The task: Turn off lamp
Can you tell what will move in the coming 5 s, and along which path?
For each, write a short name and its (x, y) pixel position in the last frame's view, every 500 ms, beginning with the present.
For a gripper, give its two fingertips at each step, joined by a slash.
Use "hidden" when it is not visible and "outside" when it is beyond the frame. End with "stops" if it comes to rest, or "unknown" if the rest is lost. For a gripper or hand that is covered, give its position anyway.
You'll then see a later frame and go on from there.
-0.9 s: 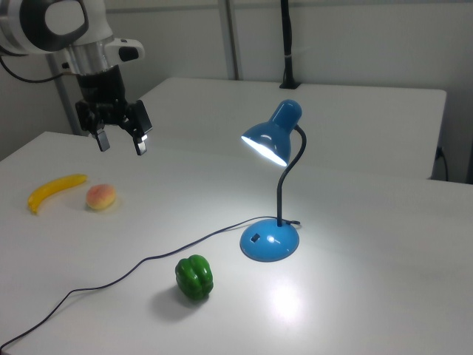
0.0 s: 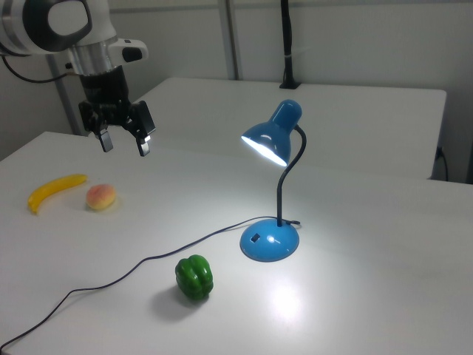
robot gripper: (108, 150)/(144, 155) (118, 155)/(143, 157) (128, 159)/(141, 160) (144, 169)/(148, 169) (184, 200)/(188, 199) (208, 219)/(211, 218) (231, 238)/(235, 237) (244, 241)/(249, 239) (250, 242)/(255, 240) stops

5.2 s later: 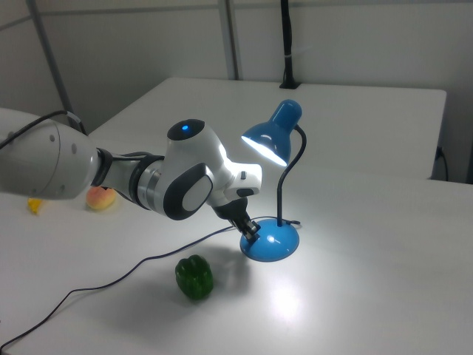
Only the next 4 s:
robot gripper: (251, 243)/(256, 240) (248, 245)/(252, 242) (244, 247)/(249, 244) (238, 247)/(243, 244) (194, 216)/(199, 214) (151, 185)/(155, 184) (123, 166)/(135, 167) (107, 156)/(132, 158) (101, 149)/(138, 153)

